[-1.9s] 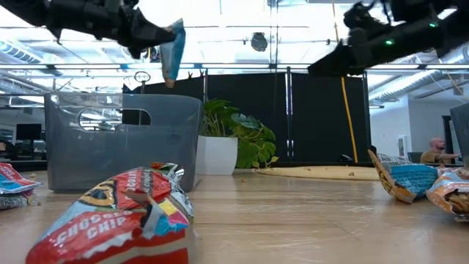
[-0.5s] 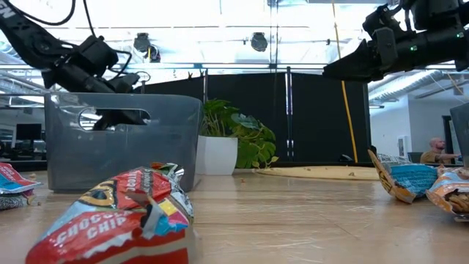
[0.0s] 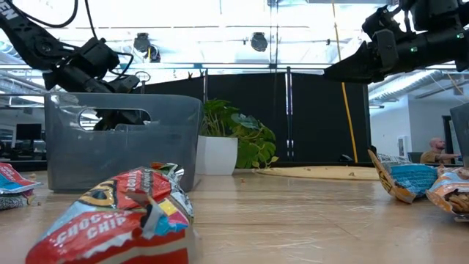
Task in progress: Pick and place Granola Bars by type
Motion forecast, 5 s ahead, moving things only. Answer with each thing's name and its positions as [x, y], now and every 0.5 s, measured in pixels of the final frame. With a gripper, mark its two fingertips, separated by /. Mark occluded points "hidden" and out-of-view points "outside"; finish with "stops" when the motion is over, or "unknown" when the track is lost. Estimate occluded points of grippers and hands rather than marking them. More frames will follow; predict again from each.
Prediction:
blue granola bar packet: [405, 180] [405, 180] [405, 180] [405, 180] [405, 180] [405, 180] [405, 180] [405, 180] [405, 180] [404, 179] [396, 178]
robot's left gripper: [146, 132]/[147, 130] [144, 134]/[149, 127] [167, 88]/[163, 77] [159, 41]/[148, 29] [135, 56]/[128, 47] [129, 78]/[124, 70] [127, 85]/[123, 78] [126, 82]/[121, 74] stops
robot's right gripper: [325, 69]/[324, 73] [325, 69]/[324, 73] [326, 69]/[324, 73] [327, 68]/[324, 73] [327, 68]/[324, 73] [327, 68]/[324, 73] [332, 61]/[325, 67] [361, 92]/[341, 96] [399, 127]/[371, 135] [416, 166]/[379, 169] [376, 162]/[373, 163]

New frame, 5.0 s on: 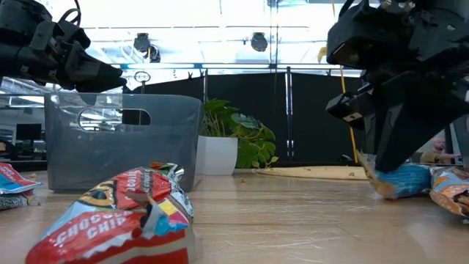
blue granola bar packet: [396, 178] [367, 168] [314, 87] [287, 67] [258, 43] [234, 35] [223, 40] [222, 46] [223, 49] [223, 51] [220, 53]
robot's left gripper: [126, 82]/[121, 74] [126, 82]/[121, 74] [126, 82]/[121, 74] [126, 82]/[121, 75] [128, 70]/[124, 63] [143, 51]/[141, 46] [168, 50]/[168, 41] [206, 30]/[209, 23] [221, 34]/[225, 29] [221, 36]/[224, 34] [221, 38]/[222, 38]
robot's right gripper: [376, 162]/[373, 163] [345, 153]/[345, 153] [299, 68]/[299, 68] [278, 49]/[278, 49] [251, 15]/[251, 15] [231, 11]/[231, 11] [225, 18]/[225, 18] [225, 28]/[225, 28] [225, 31]/[225, 31] stops

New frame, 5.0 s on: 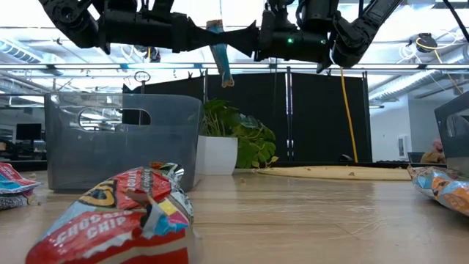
blue granola bar packet: [220, 53] [201, 54] [182, 55] [148, 86] [142, 94] [130, 117] [133, 133] [134, 135] hidden hidden hidden
robot's left gripper: [221, 38]/[222, 38] [217, 40]/[217, 41] [184, 41]/[184, 41] [150, 67]/[151, 68] [145, 78]/[145, 78] [131, 105]/[131, 104] [134, 125]/[134, 125] [134, 128]/[137, 126] [139, 123]/[142, 119] [146, 108]/[154, 95] [149, 99]/[156, 84]
robot's right gripper: [224, 33]/[224, 34] [224, 41]/[227, 45] [248, 43]/[251, 51] [283, 54]/[283, 63] [320, 56]/[317, 67] [326, 61]/[322, 71] [326, 64]/[322, 74] [326, 67]/[322, 76] stops

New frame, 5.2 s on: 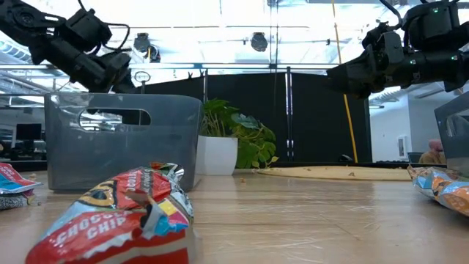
orange and silver snack bag: [449, 189] [449, 189] [449, 189] [449, 189] [442, 189] [400, 186] [344, 172] [325, 175] [325, 175] [326, 174] [325, 171]
robot's left gripper: [137, 115]/[146, 104] [163, 60]/[155, 48] [162, 40]/[152, 30] [164, 45]/[155, 35] [164, 45]/[156, 34] [164, 45]/[156, 34] [164, 45]/[155, 35] stops
robot's right gripper: [326, 70]/[323, 80] [327, 67]/[323, 79] [339, 27]/[322, 41] [369, 75]/[333, 89] [453, 176]/[394, 175] [371, 185]/[350, 178] [313, 171]/[307, 164] [294, 126]/[287, 123] [308, 164]/[297, 156] [318, 179]/[306, 169] [315, 178]/[309, 173]

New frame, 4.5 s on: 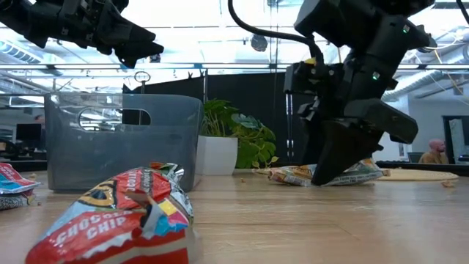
orange and silver snack bag: [326, 174] [325, 171] [323, 168] [295, 100] [270, 92] [251, 64] [274, 56] [318, 42] [336, 43] [334, 30] [325, 28]
robot's left gripper: [163, 49]/[154, 38] [163, 48]/[155, 38] [163, 48]/[155, 38] [163, 48]/[155, 38] [163, 49]/[155, 38] [166, 51]/[163, 42] [166, 53]/[162, 46] [166, 55]/[163, 48] [166, 56]/[163, 49] [170, 36]/[167, 26] [205, 33]/[206, 24]
robot's right gripper: [318, 179]/[306, 169] [315, 178]/[309, 173] [310, 170]/[309, 170] [284, 99]/[284, 99] [259, 88]/[259, 88] [239, 54]/[239, 54] [263, 44]/[263, 44] [308, 27]/[308, 27] [329, 42]/[329, 43] [327, 24]/[327, 24] [309, 28]/[309, 28]

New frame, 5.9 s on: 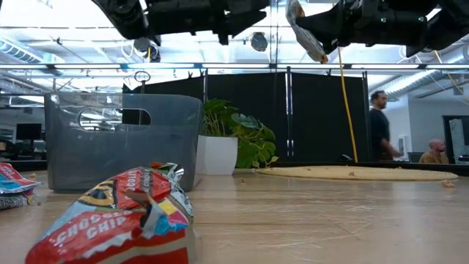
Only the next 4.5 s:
robot's left gripper: [264, 13]/[266, 2] [283, 14]/[286, 3] [284, 13]/[287, 0] [284, 9]/outside [288, 8]/outside [289, 7]/outside [289, 7]/outside [307, 18]/[309, 7] [304, 11]/[305, 2] [303, 7]/outside

